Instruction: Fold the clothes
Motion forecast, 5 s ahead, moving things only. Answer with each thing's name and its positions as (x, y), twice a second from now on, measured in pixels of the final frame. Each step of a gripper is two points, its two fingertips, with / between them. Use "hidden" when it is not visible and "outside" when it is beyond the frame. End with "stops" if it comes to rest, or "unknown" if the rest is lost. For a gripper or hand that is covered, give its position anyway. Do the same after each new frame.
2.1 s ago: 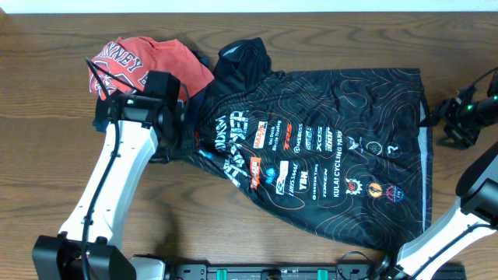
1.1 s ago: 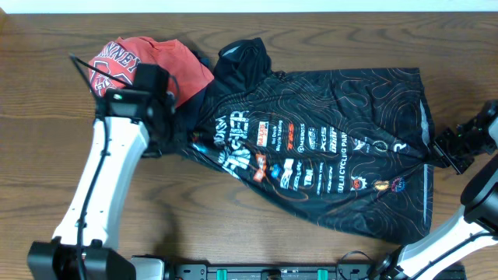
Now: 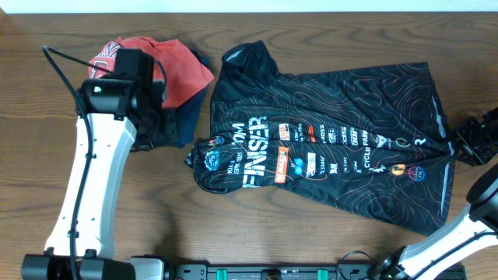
black printed cycling jersey: (328, 140) (329, 140) (330, 140) (331, 140) (328, 139) (328, 138) (323, 138) (317, 140) stops
robot's left gripper: (162, 137)/(170, 137) (200, 183)/(216, 183) (203, 186)/(219, 186) (207, 182)/(208, 182) (201, 113)/(201, 113) (216, 107)/(217, 107) (187, 136)/(188, 136) (174, 153)/(190, 155) (199, 130)/(220, 132) (225, 136)/(241, 141) (234, 163)/(235, 163)
robot's right gripper: (444, 141)/(456, 157) (438, 138)/(447, 154) (453, 110)/(463, 127) (443, 104)/(456, 120) (422, 118)/(437, 133) (419, 125)/(435, 140) (404, 150)/(419, 165) (408, 155)/(423, 171) (407, 158)/(422, 175) stops

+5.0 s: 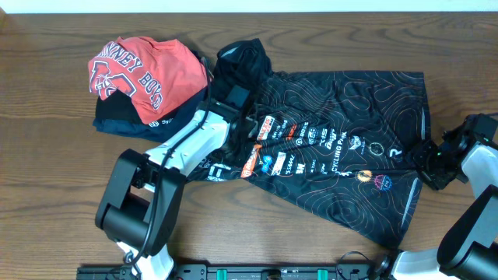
robot's left gripper: (234, 163)/(235, 163) (234, 149)/(246, 155) (237, 168)/(237, 168) (227, 153)/(230, 154) (217, 175)/(231, 181) (222, 181)/(223, 182) (218, 165)/(219, 165) (231, 123)/(231, 124) (215, 151)/(233, 159) (218, 166)/(234, 173) (213, 180)/(213, 180)

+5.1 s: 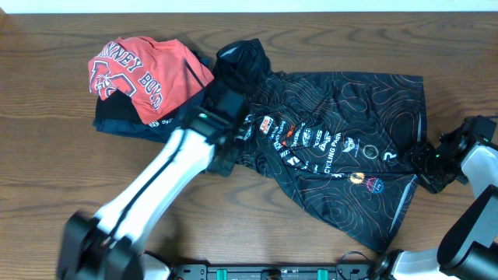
black printed cycling jersey: (322, 140) (312, 140) (302, 140) (300, 140) (301, 136) (310, 133) (321, 131) (323, 129) (326, 127) stops
robot's left gripper: (212, 164)/(212, 164) (186, 109)/(187, 109) (134, 109)/(135, 109) (149, 108)/(150, 108) (145, 105)/(146, 105) (172, 126)/(179, 126) (220, 195)/(234, 199) (230, 204)/(247, 210) (232, 191)/(233, 192) (233, 136)/(234, 136) (207, 111)/(233, 119)
robot's right gripper: (400, 160)/(416, 178) (400, 159)/(416, 178) (400, 159)/(416, 178) (383, 172)/(398, 187) (393, 165)/(393, 165) (451, 127)/(462, 147) (439, 143)/(452, 165) stops

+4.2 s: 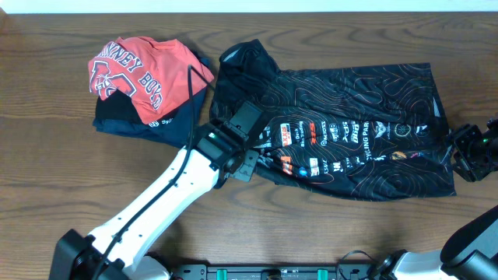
robot's left gripper: (236, 162)/(237, 163) (227, 119)/(228, 119) (212, 130)/(239, 139) (238, 150)/(248, 154) (237, 151)/(238, 152) (216, 164)/(217, 164) (200, 177)/(203, 177) (207, 186)/(228, 189) (217, 190)/(218, 190) (203, 141)/(204, 141) (201, 162)/(213, 164)

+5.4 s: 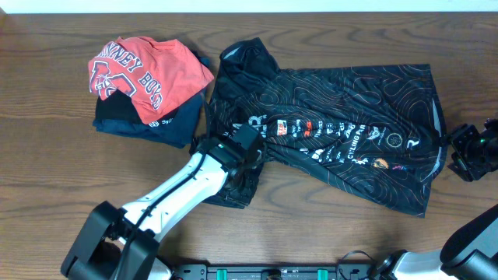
robot's left gripper: (234, 192)/(248, 198) (235, 201)/(243, 204) (217, 199)/(217, 199) (204, 179)/(205, 179) (203, 179)/(204, 180) (203, 179)/(204, 180) (201, 183)/(202, 183) (200, 181)/(201, 181) stops
robot's right gripper: (436, 142)/(449, 163) (436, 142)/(449, 164) (442, 149)/(458, 171) (424, 165)/(435, 182) (416, 165)/(422, 176) (417, 166)/(418, 168) (456, 122)/(457, 123) (425, 155)/(434, 173) (449, 117)/(449, 117) (413, 154)/(421, 174) (424, 165)/(424, 165)

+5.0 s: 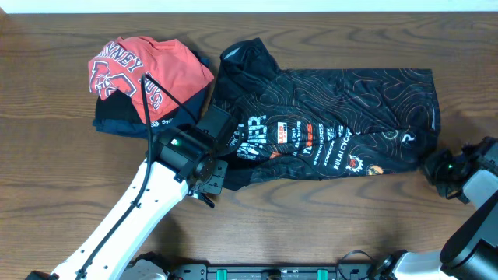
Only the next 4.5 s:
robot's left gripper: (202, 177)/(203, 178) (203, 176)/(204, 176) (203, 176)/(204, 177) (202, 177)/(203, 177) (202, 177)/(203, 177) (203, 176)/(204, 176) (202, 177)/(203, 177) (209, 189)/(210, 190) (214, 185)/(214, 185) (215, 183)/(216, 183)
robot's right gripper: (424, 165)/(424, 165) (423, 100)/(425, 117) (393, 148)/(400, 165) (392, 145)/(401, 156) (404, 166)/(414, 181) (403, 156)/(410, 165) (414, 163)/(414, 163) (486, 149)/(486, 149) (487, 159)/(487, 159) (496, 167)/(496, 167)

